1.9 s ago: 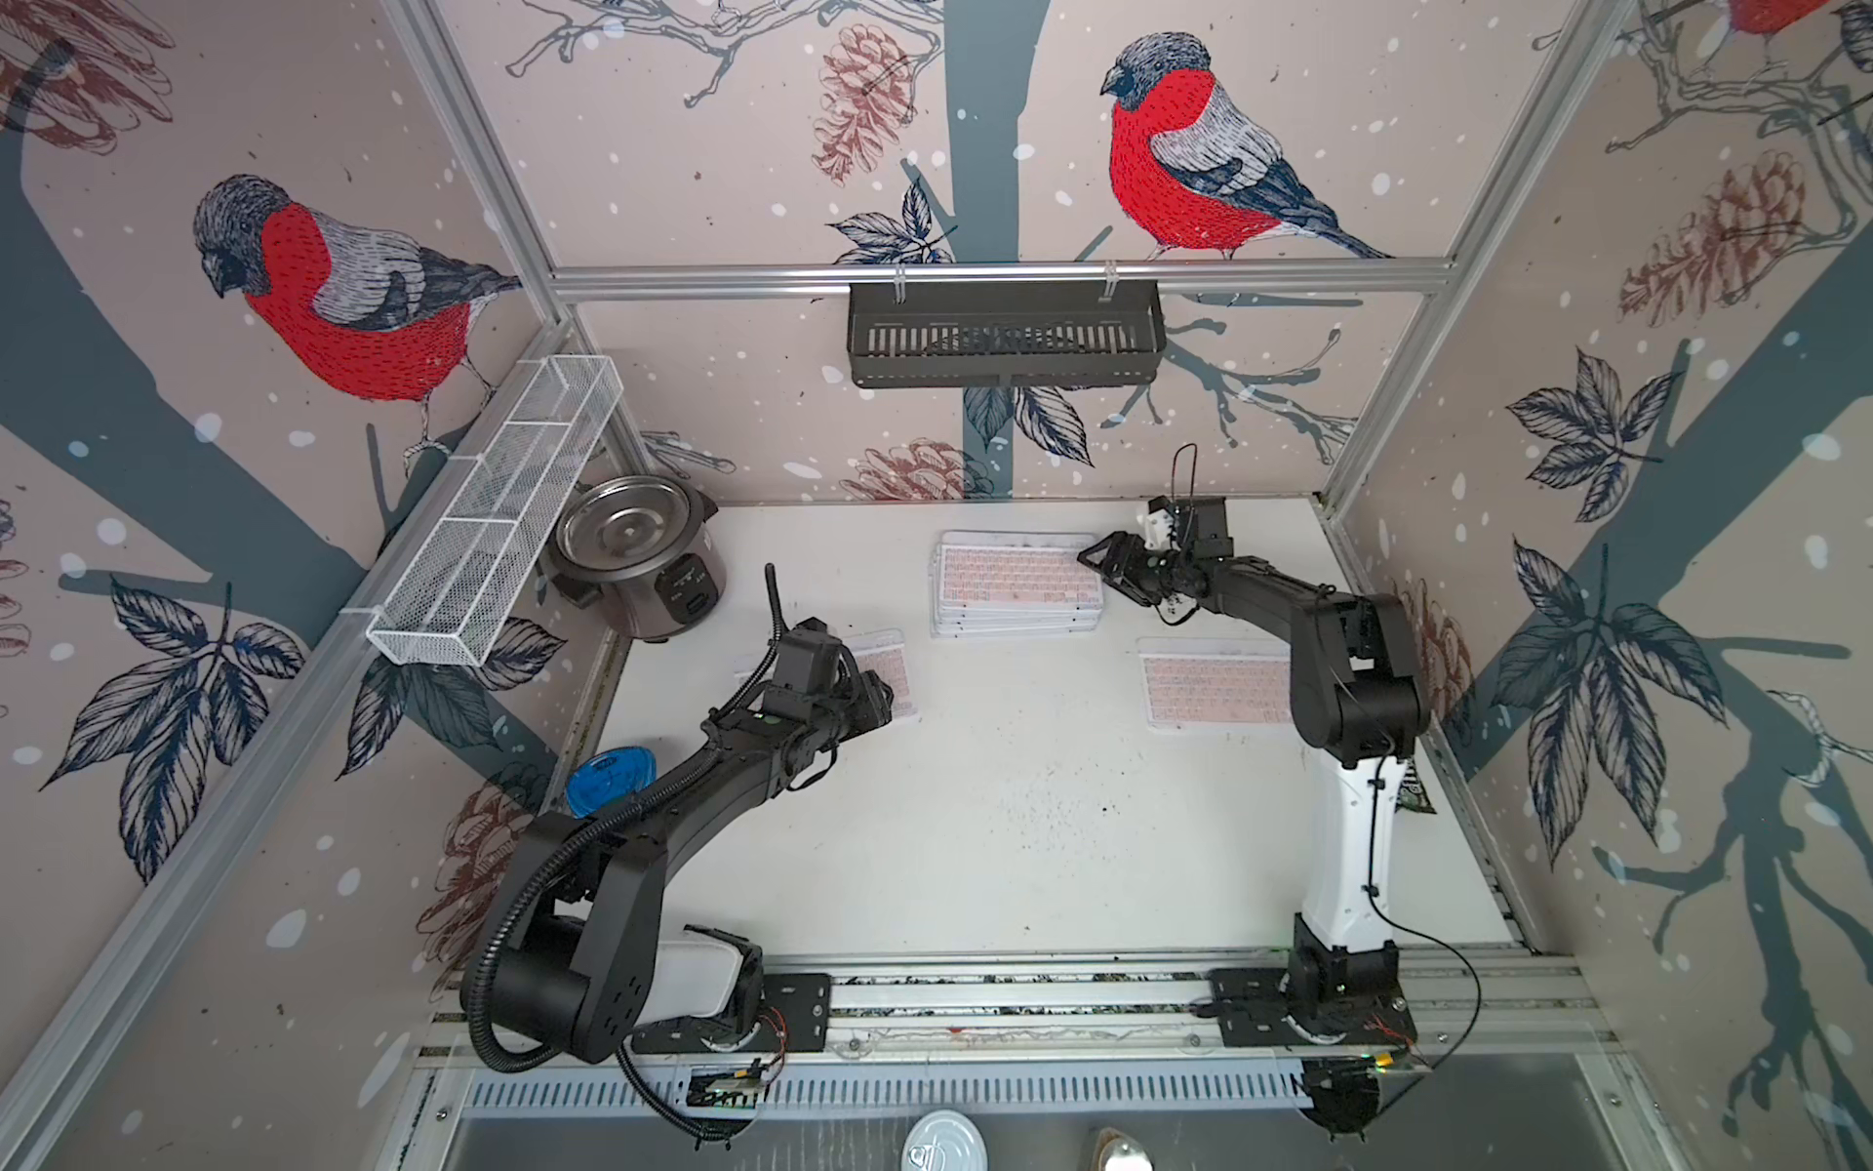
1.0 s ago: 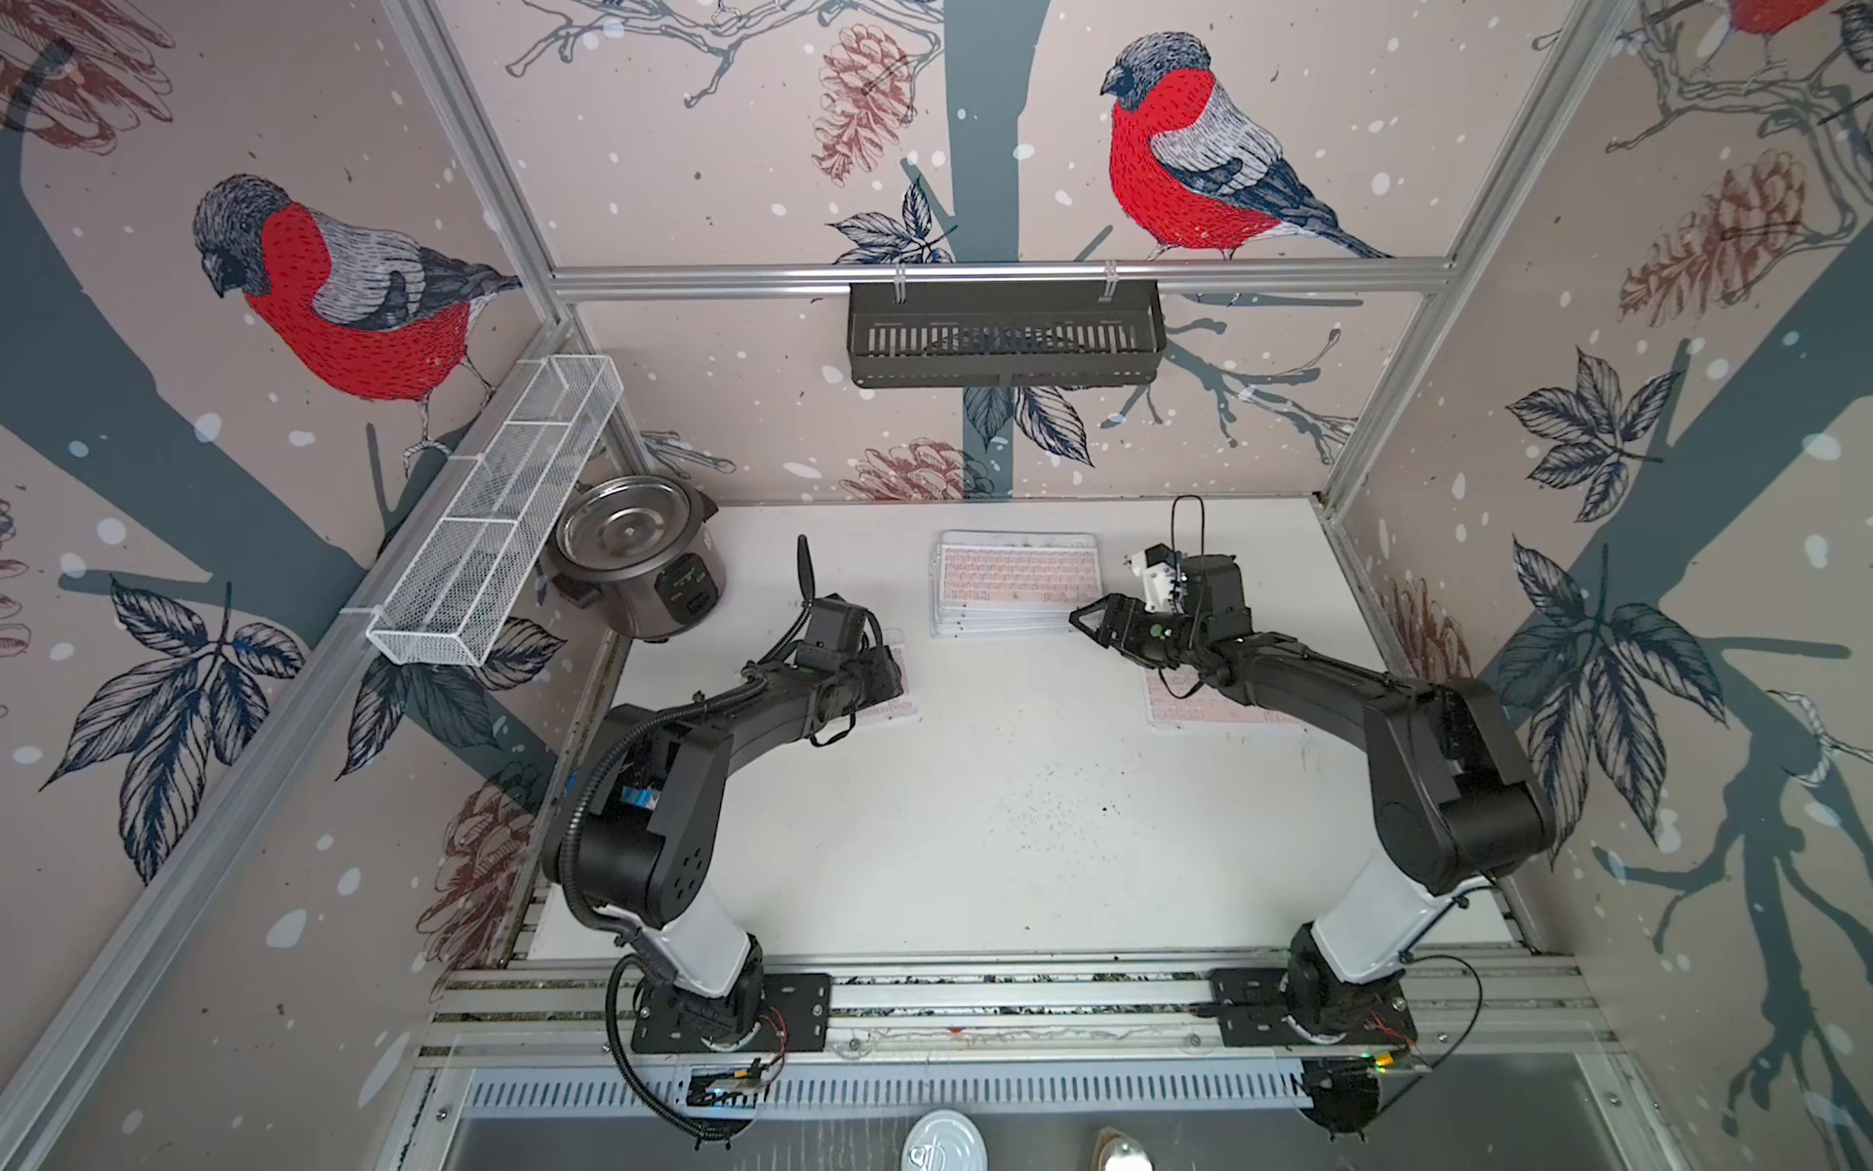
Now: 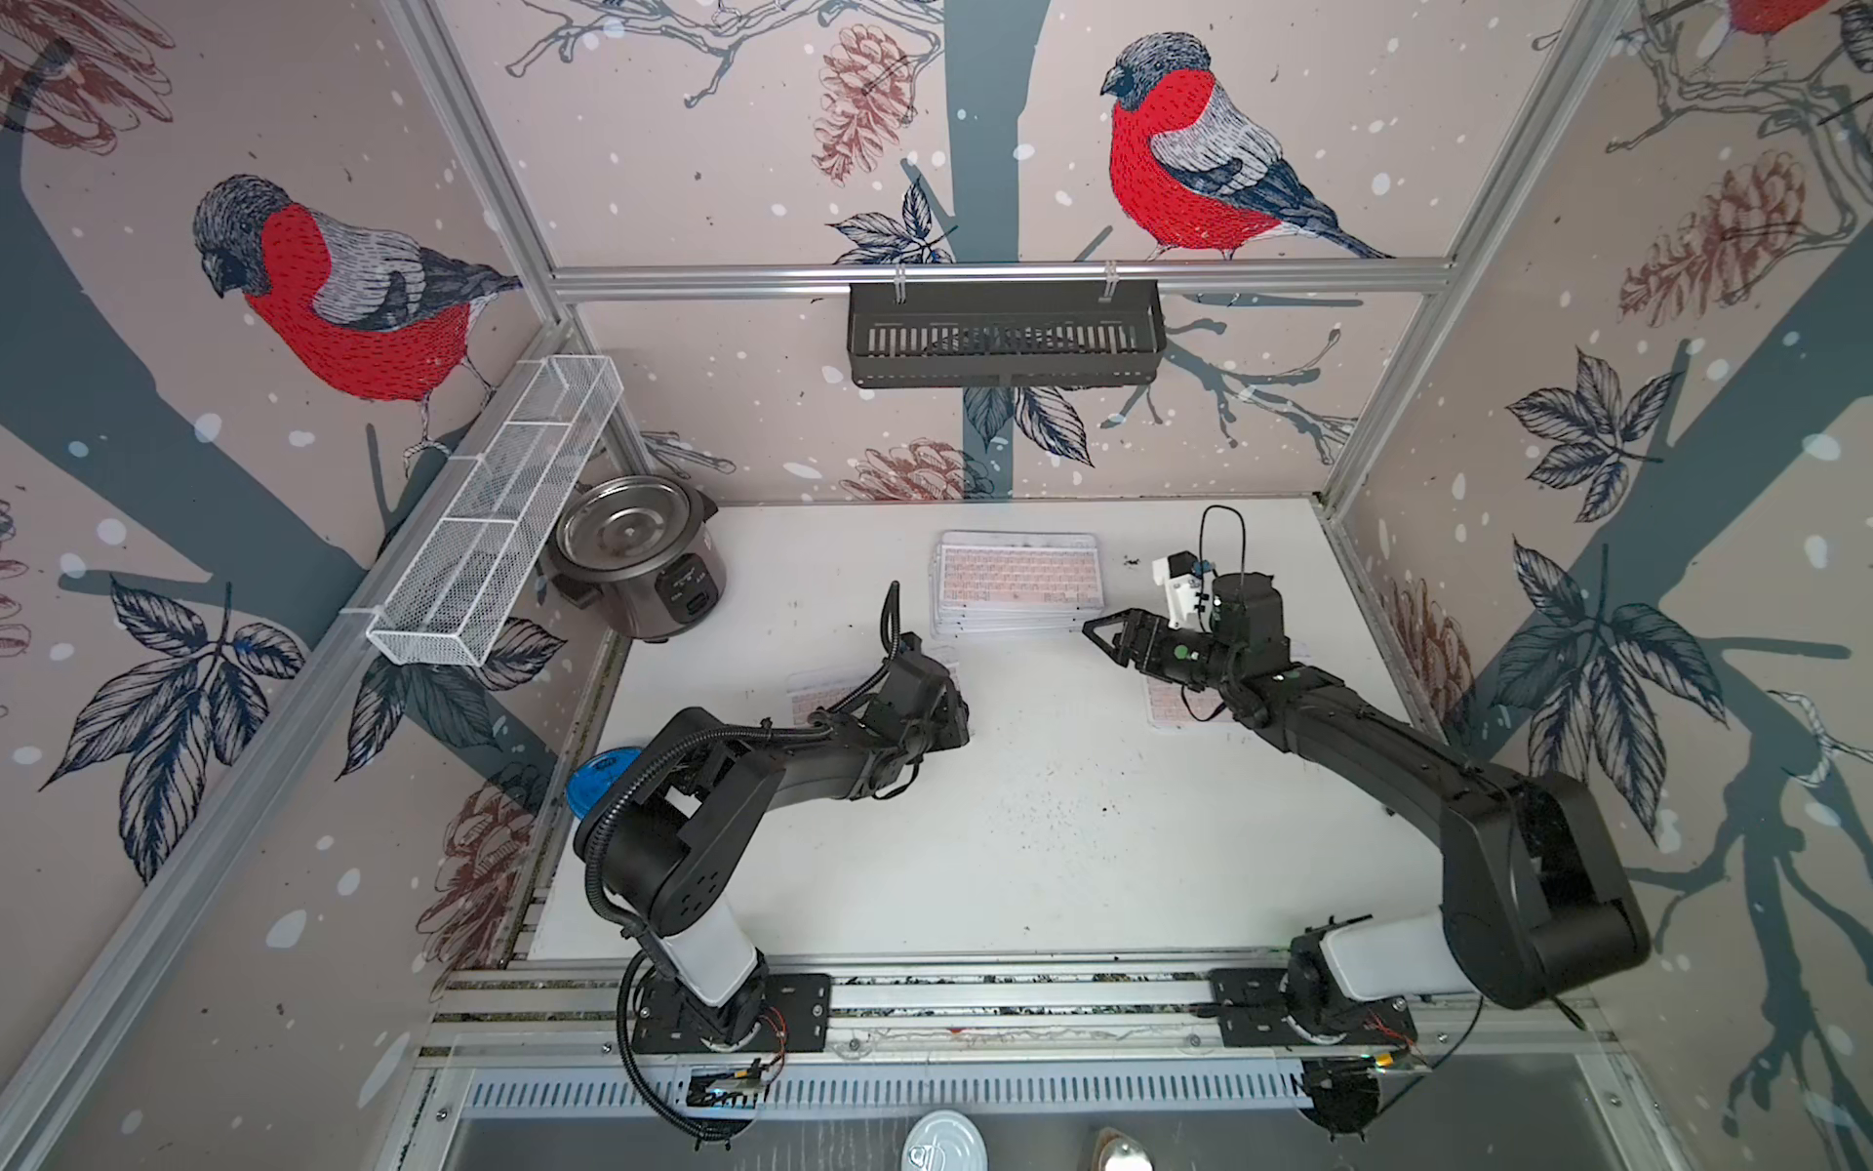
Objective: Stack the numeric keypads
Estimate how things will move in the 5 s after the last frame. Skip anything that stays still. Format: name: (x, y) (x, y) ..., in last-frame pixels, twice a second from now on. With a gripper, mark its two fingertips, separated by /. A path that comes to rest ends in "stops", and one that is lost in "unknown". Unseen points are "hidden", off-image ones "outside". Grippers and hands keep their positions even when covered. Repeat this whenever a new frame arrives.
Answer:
pink and white keypad: (875, 711) (936, 727) (976, 733) stops
robot's left gripper: (934, 722)/(967, 716) (1000, 738)/(1033, 735) (1028, 748)/(1063, 745) (905, 724)/(937, 710) (887, 738)/(919, 724) (884, 735)/(917, 723) (879, 734)/(911, 722) (884, 733)/(917, 723) stops
robot's right gripper: (1085, 628)/(1113, 638) (1101, 651)/(1131, 664) (1107, 684)/(1140, 698) (1079, 692)/(1110, 704) (1048, 712)/(1083, 722) (1047, 720)/(1083, 729) (1036, 721)/(1071, 729) (1038, 727)/(1074, 735) (1031, 730)/(1069, 737) (1046, 738)/(1074, 756) (1047, 737)/(1073, 757)

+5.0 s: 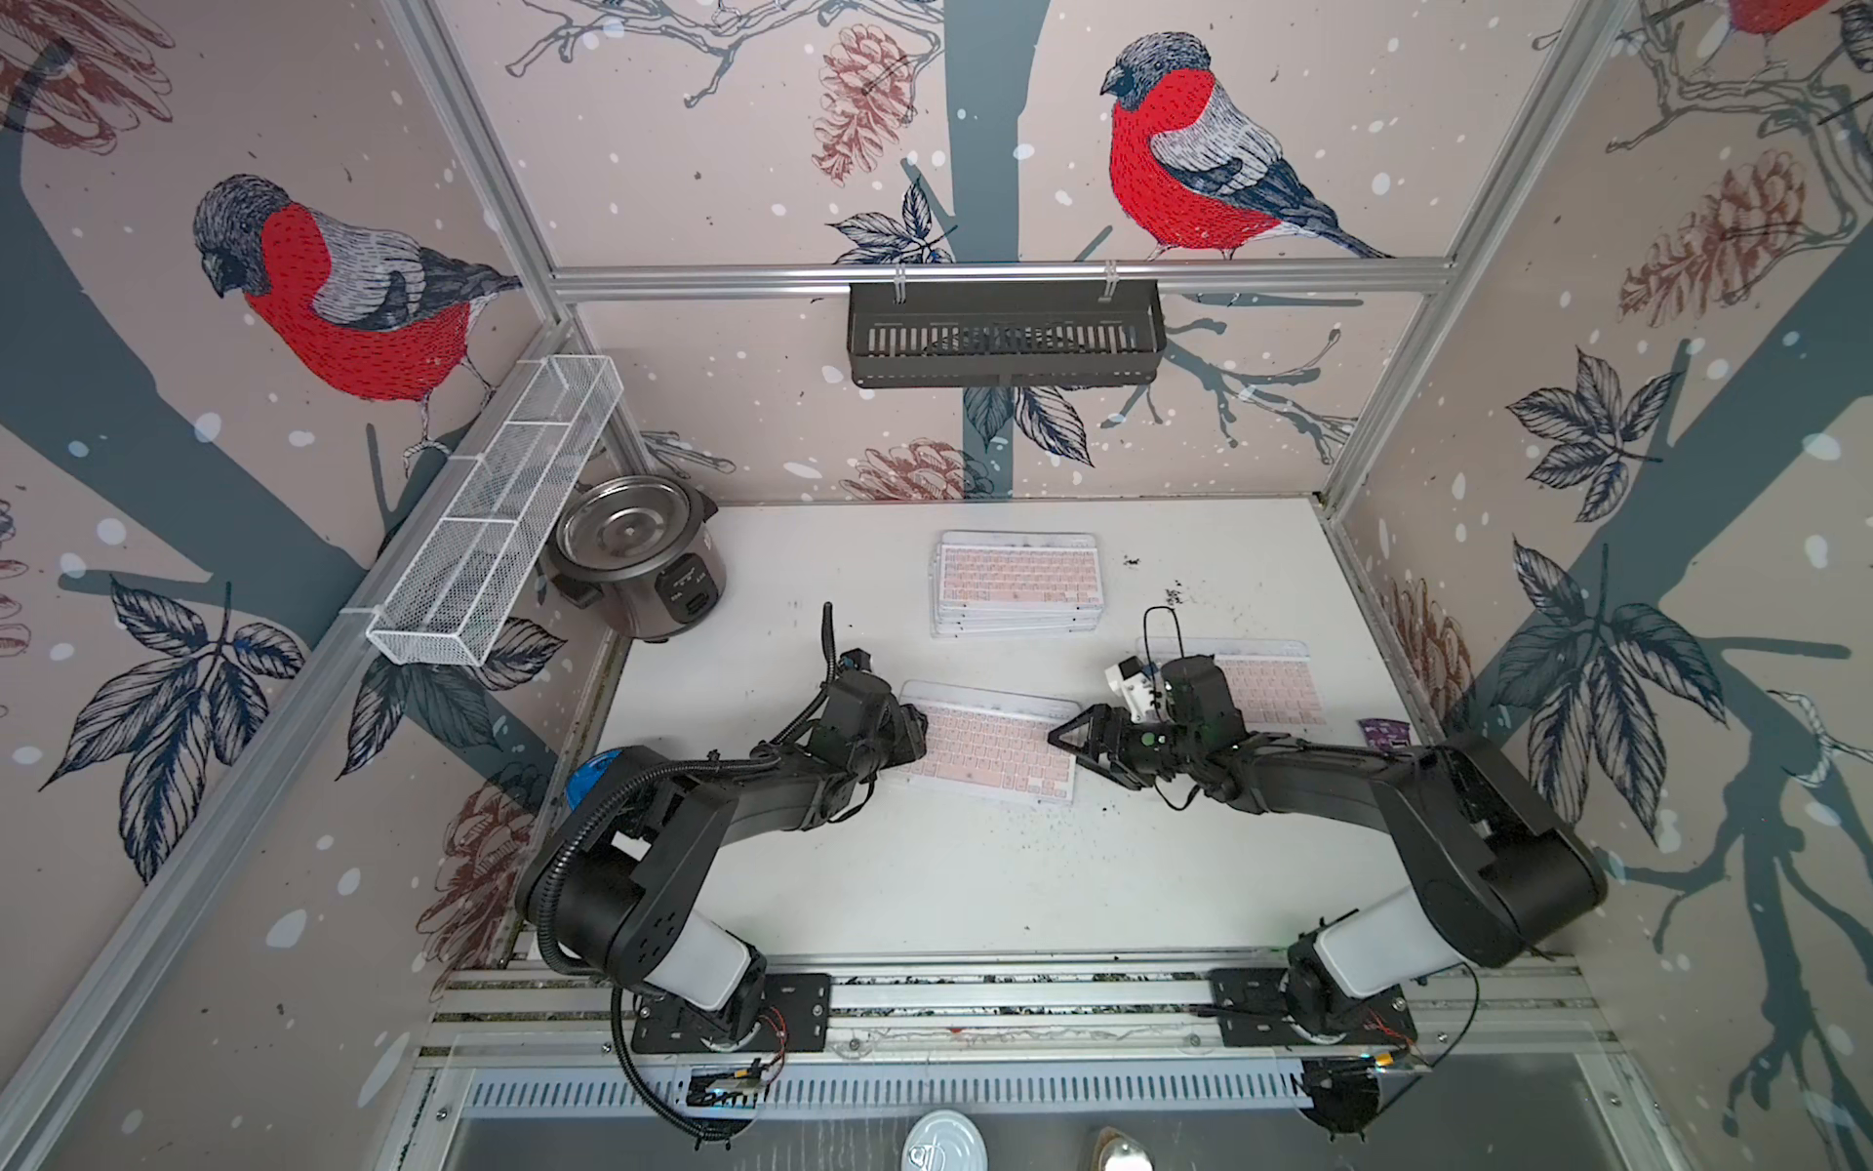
pink and white keypad: (986, 741) (989, 732) (992, 729) (998, 720) (990, 708) (978, 697) (975, 694) (1014, 710) (1034, 712) stops
robot's left gripper: (895, 736)/(928, 728) (900, 744)/(932, 734) (907, 748)/(938, 739) (908, 742)/(938, 733) (902, 740)/(932, 731) (900, 740)/(931, 730) (900, 739)/(931, 730) (931, 758)/(959, 750) (940, 763)/(967, 756) stops
robot's right gripper: (1047, 737)/(1073, 757) (1046, 714)/(1077, 729) (1043, 714)/(1081, 721) (1053, 704)/(1080, 718) (1053, 685)/(1069, 695) (1044, 680)/(1057, 684) (1041, 677)/(1051, 680) (1046, 735)/(1062, 750) (1059, 726)/(1075, 740) (1073, 719)/(1086, 729) (1085, 721)/(1092, 725)

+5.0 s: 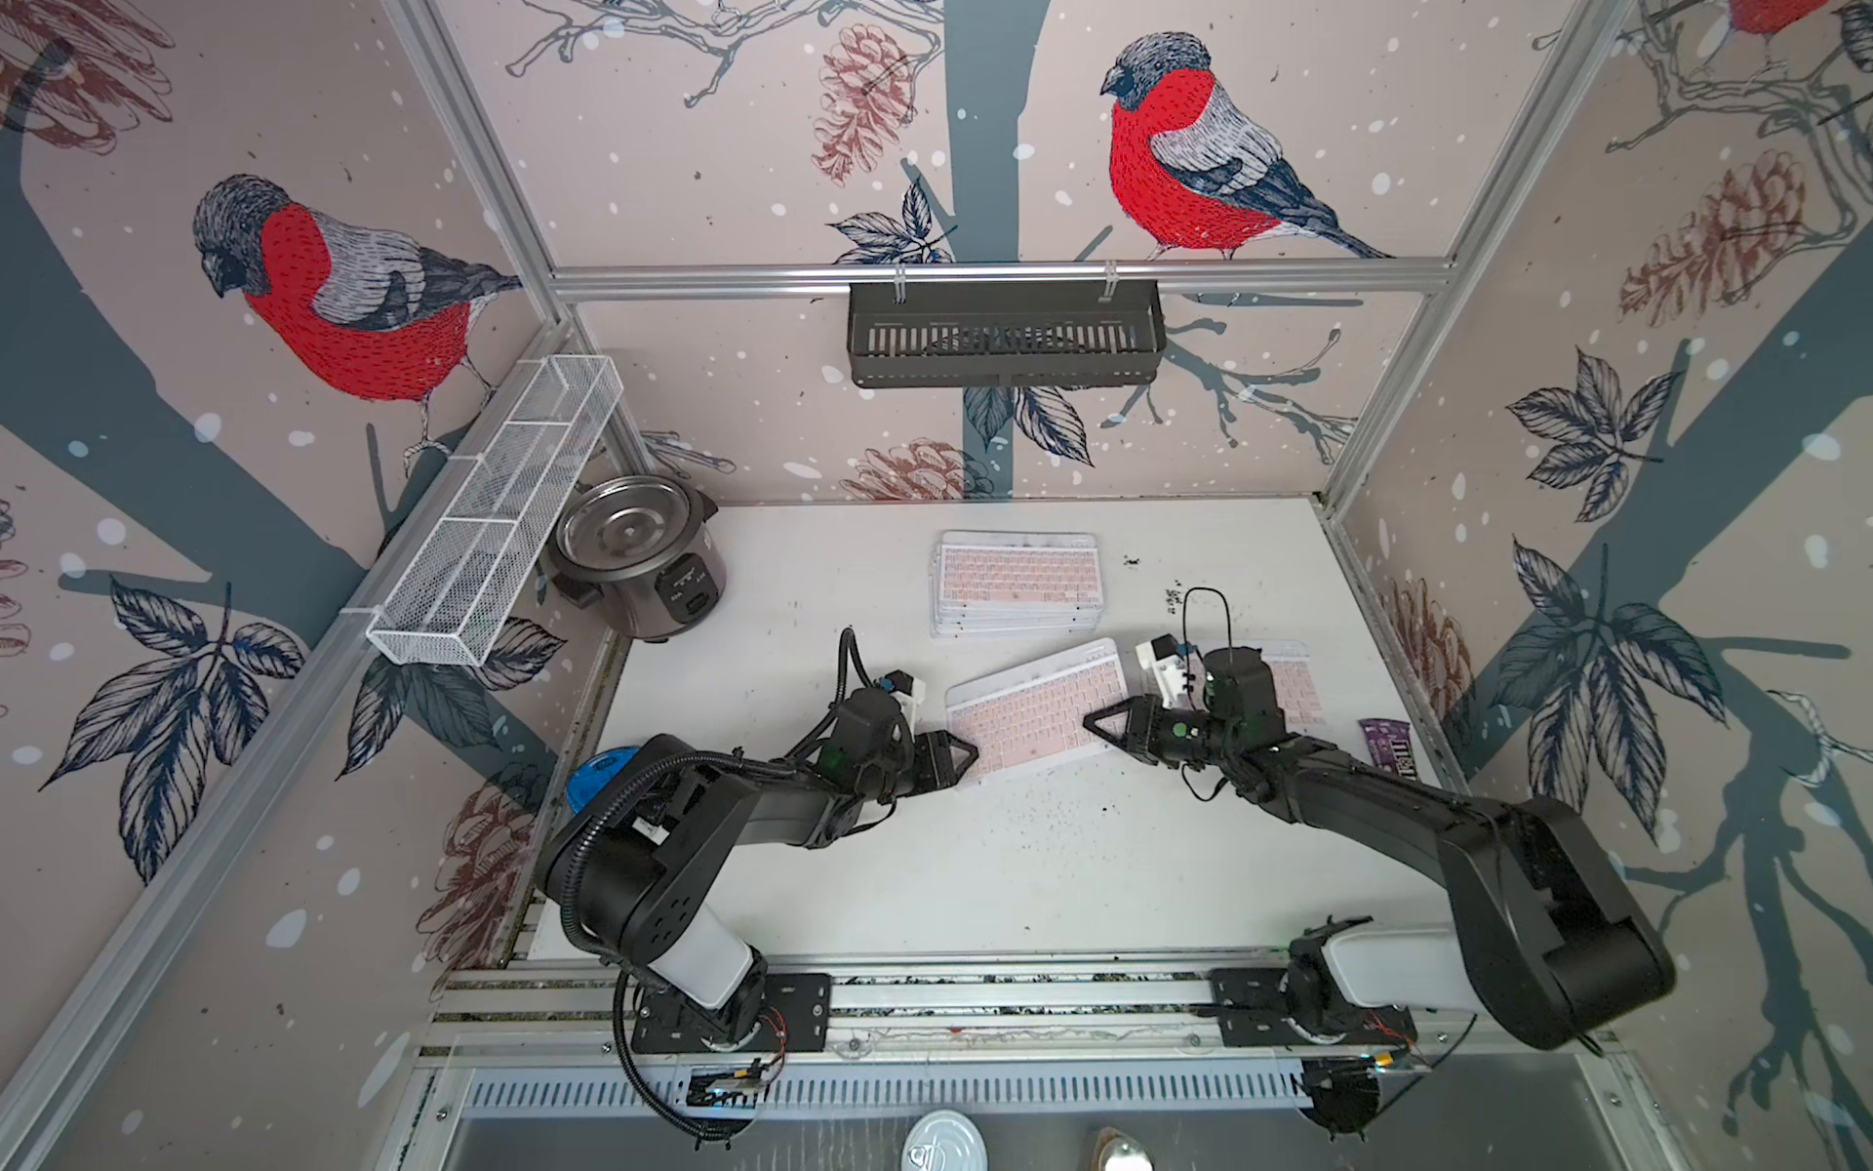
pink and white keypad: (1039, 708) (1051, 700) (1062, 644) (1071, 585) (1048, 556) (1033, 549) (1028, 554) stops
robot's left gripper: (947, 769)/(973, 762) (931, 771)/(959, 762) (899, 730)/(930, 717) (881, 716)/(912, 703) stops
robot's right gripper: (1085, 721)/(1092, 725) (1100, 713)/(1102, 714) (1116, 661)/(1117, 662) (1123, 605)/(1124, 606) (1097, 571)/(1097, 572) (1075, 561)/(1076, 563) (1069, 561)/(1070, 564) (1065, 561)/(1075, 574) (1064, 556)/(1081, 574) stops

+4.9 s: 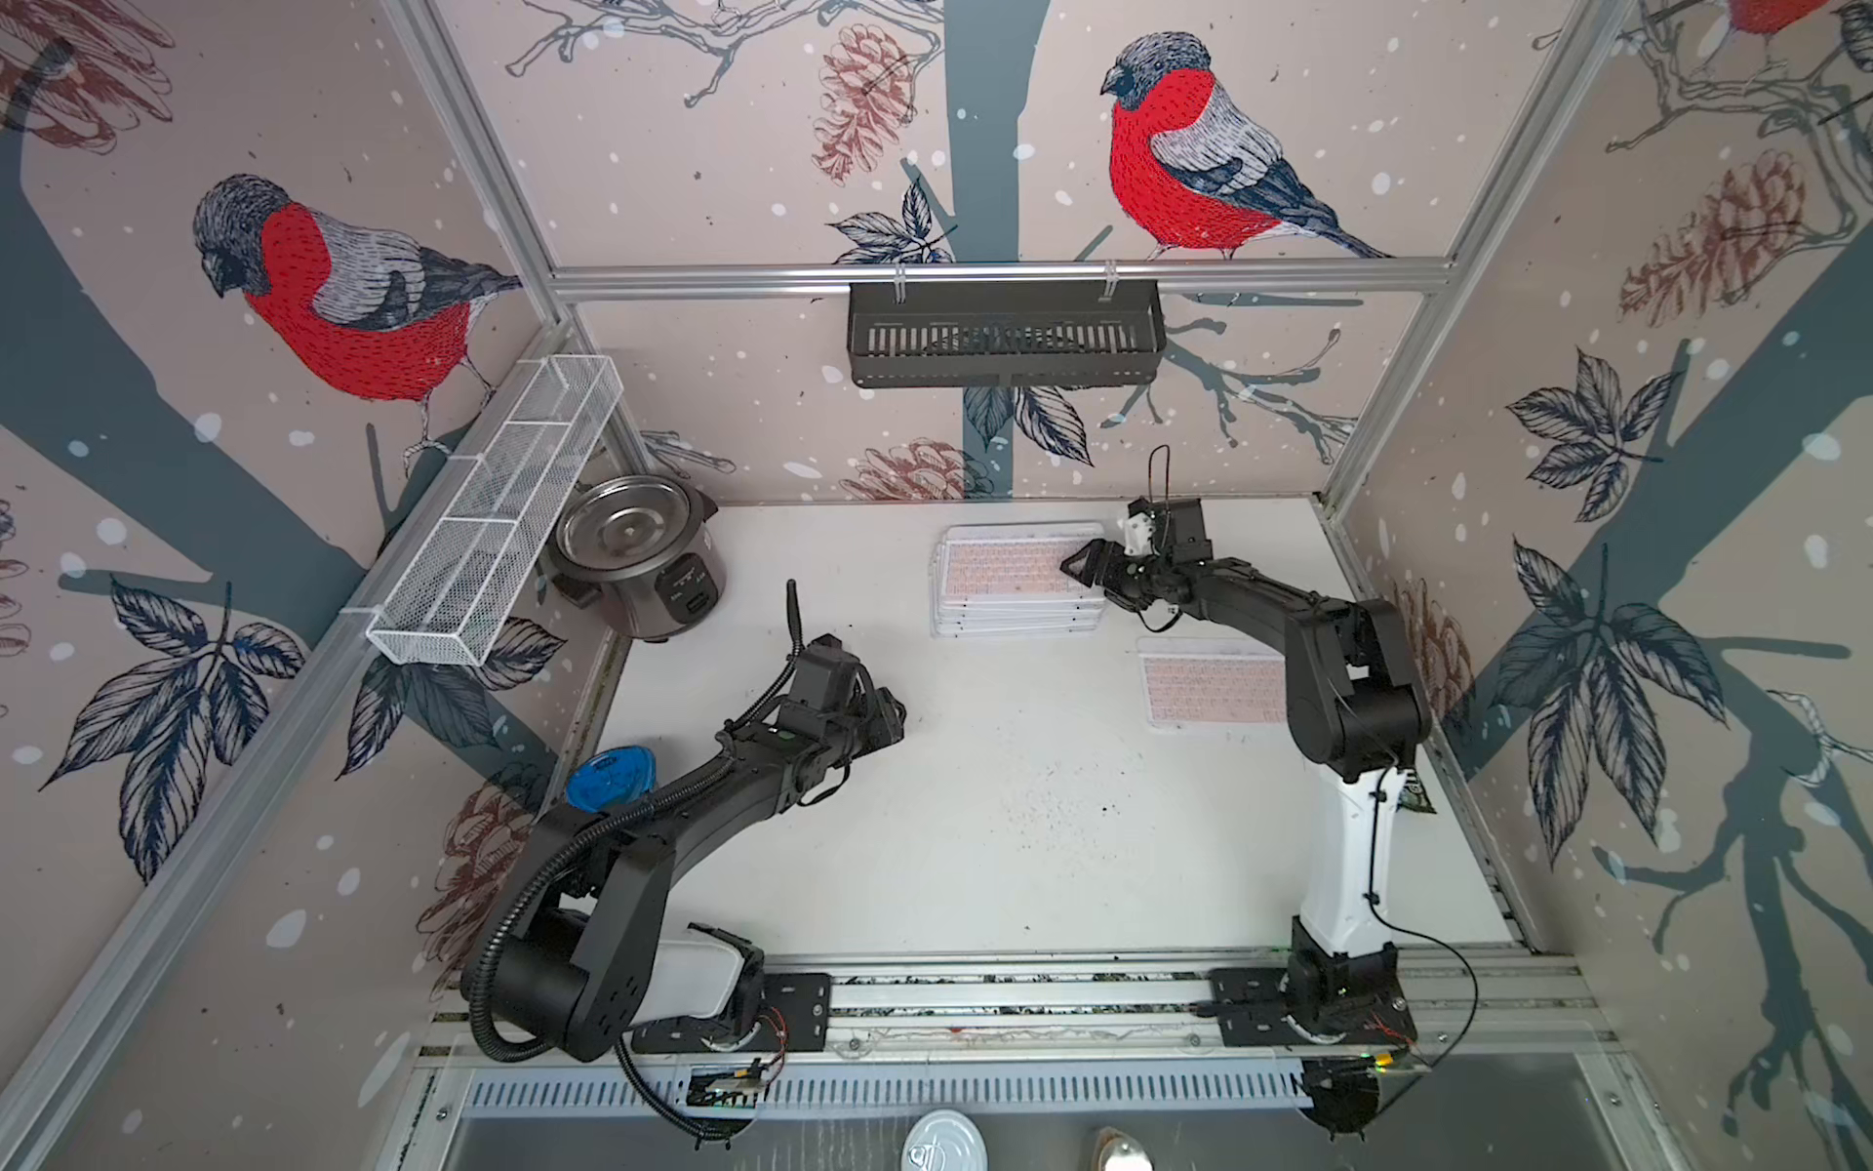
pink and white keypad: (1229, 688) (1229, 688) (1227, 688) (1225, 688) (1197, 691) (1126, 710) (1075, 731) (1065, 732) (1065, 732) (1044, 734) (1033, 734)
robot's left gripper: (870, 723)/(902, 710) (869, 724)/(901, 711) (868, 725)/(900, 712) (876, 727)/(909, 716) (872, 734)/(905, 723) (871, 741)/(905, 730) (880, 752)/(914, 742) (911, 746)/(945, 738) (929, 743)/(962, 736) stops
robot's right gripper: (1062, 566)/(1091, 583) (1069, 562)/(1102, 580) (1090, 579)/(1129, 593) (1134, 670)/(1184, 682) (1095, 694)/(1147, 696) (1024, 734)/(1072, 733) (968, 722)/(1010, 726) (1122, 667)/(1164, 686) (1114, 702)/(1164, 712) (1078, 737)/(1126, 743) (1117, 725)/(1156, 742)

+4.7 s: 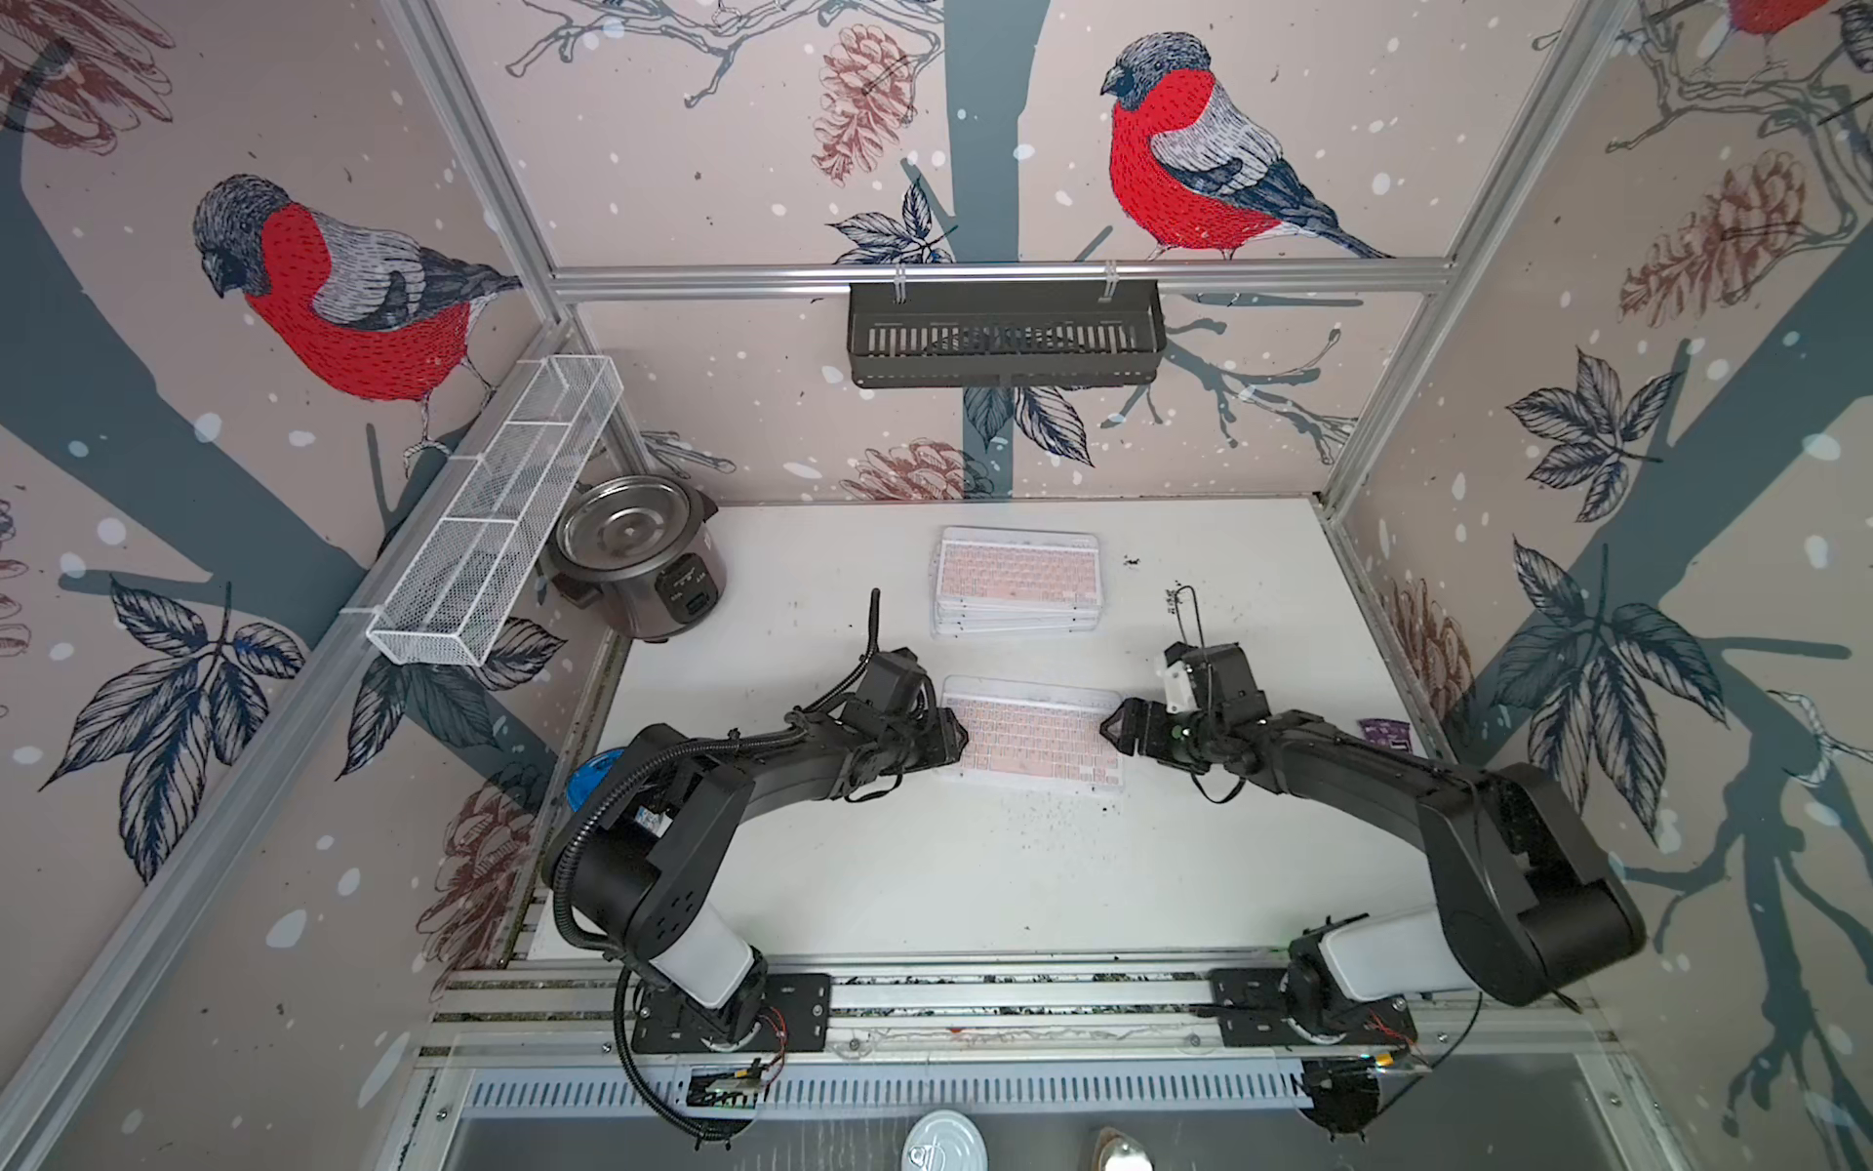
robot's left gripper: (935, 745)/(966, 738) (934, 746)/(965, 740) (938, 740)/(969, 735) (946, 744)/(976, 740) (947, 748)/(978, 744) (943, 747)/(974, 742) (960, 764)/(989, 760) stops
robot's right gripper: (1102, 729)/(1148, 743) (1116, 725)/(1154, 742) (1102, 734)/(1143, 748) (1082, 739)/(1129, 749) (1090, 726)/(1129, 743) stops

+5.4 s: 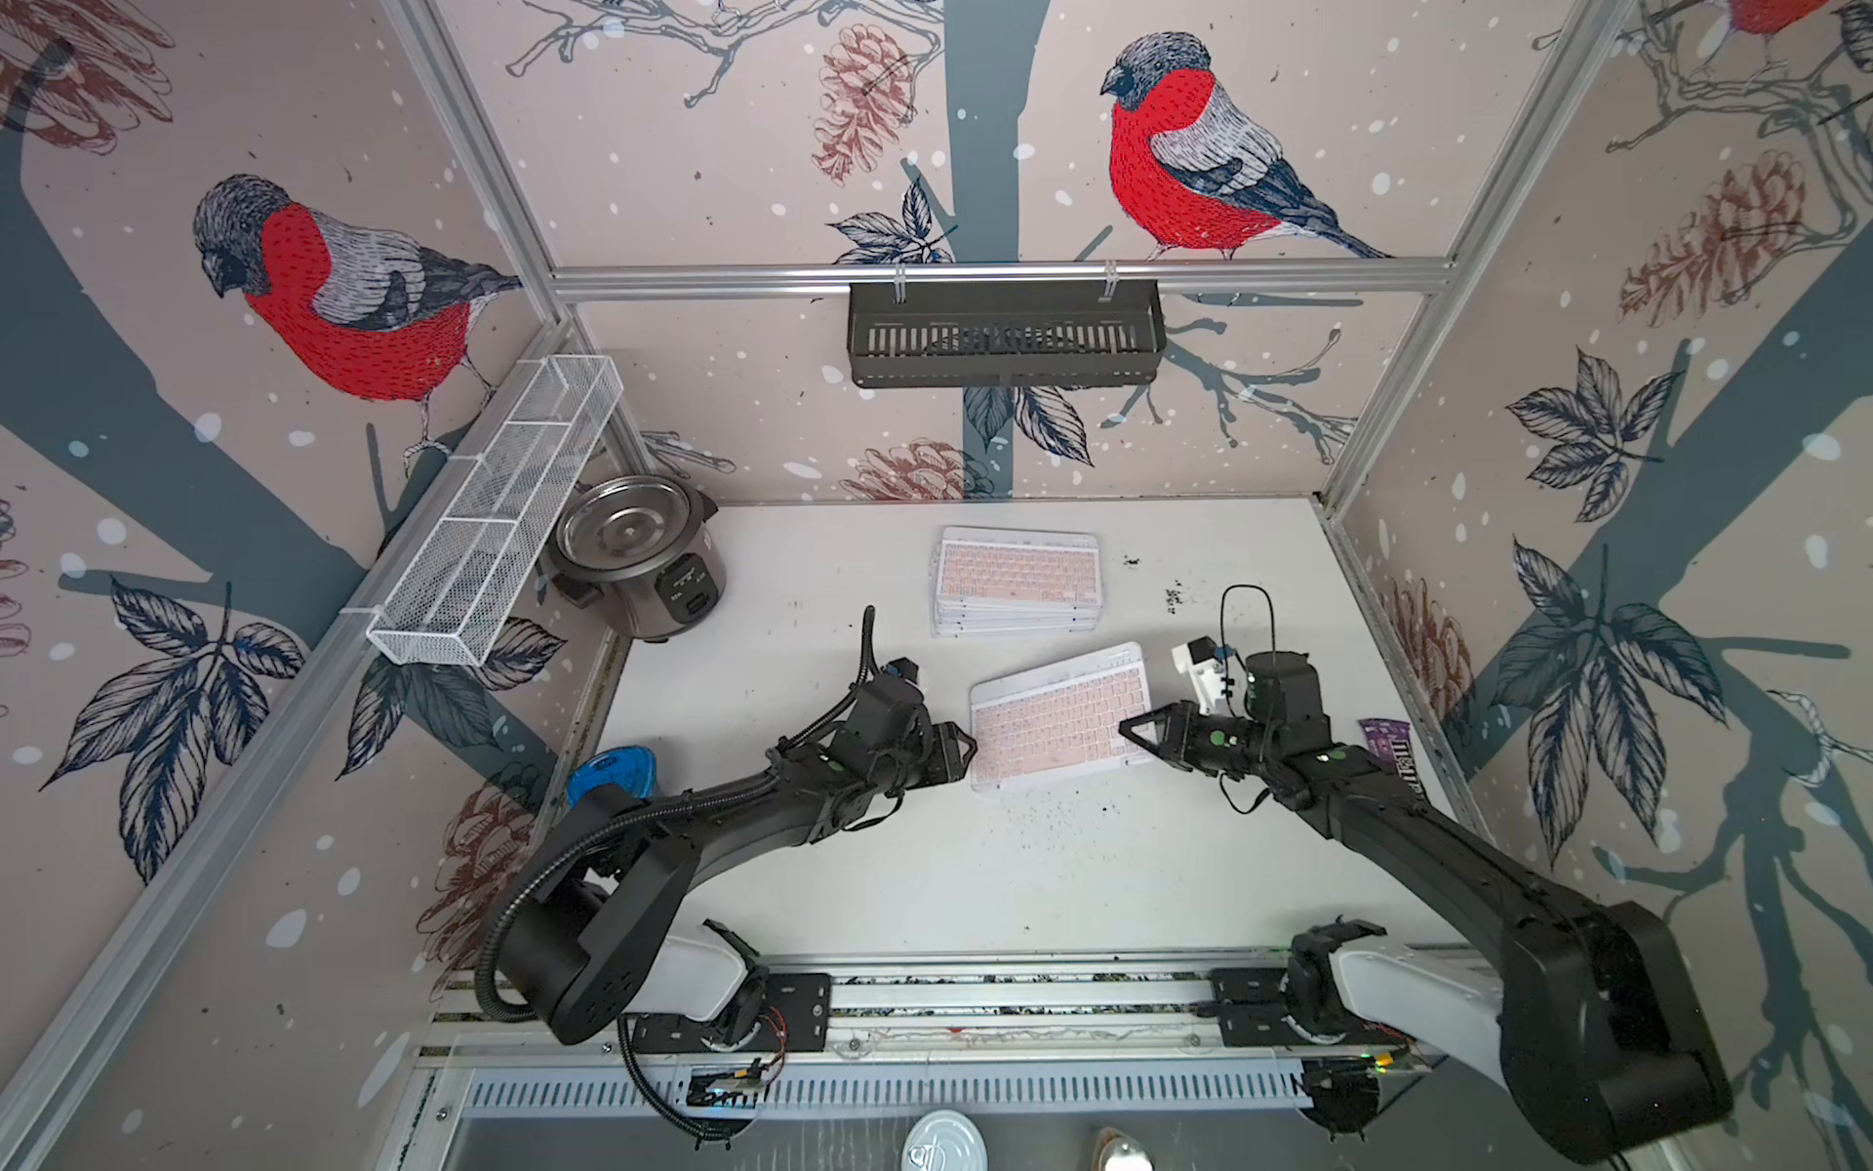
pink and white keypad: (1062, 714) (1065, 622) (1042, 556) (1022, 546) (1025, 554) (1027, 560) stops
robot's left gripper: (943, 752)/(974, 746) (889, 720)/(923, 709) (878, 716)/(913, 704) (874, 720)/(910, 708) (876, 725)/(911, 712) (876, 726)/(911, 713) (874, 731)/(909, 719) (871, 726)/(906, 713) (814, 666)/(879, 647) (746, 661)/(817, 642) (684, 686)/(755, 660)
robot's right gripper: (1122, 726)/(1124, 727) (1131, 641)/(1132, 641) (1097, 556)/(1098, 557) (1073, 552)/(1074, 553) (1075, 561)/(1081, 567) (1075, 552)/(1095, 569) (1071, 560)/(1100, 575) (1080, 551)/(1119, 564) (1157, 592)/(1219, 603) (1253, 641)/(1326, 666) (1264, 660)/(1340, 683)

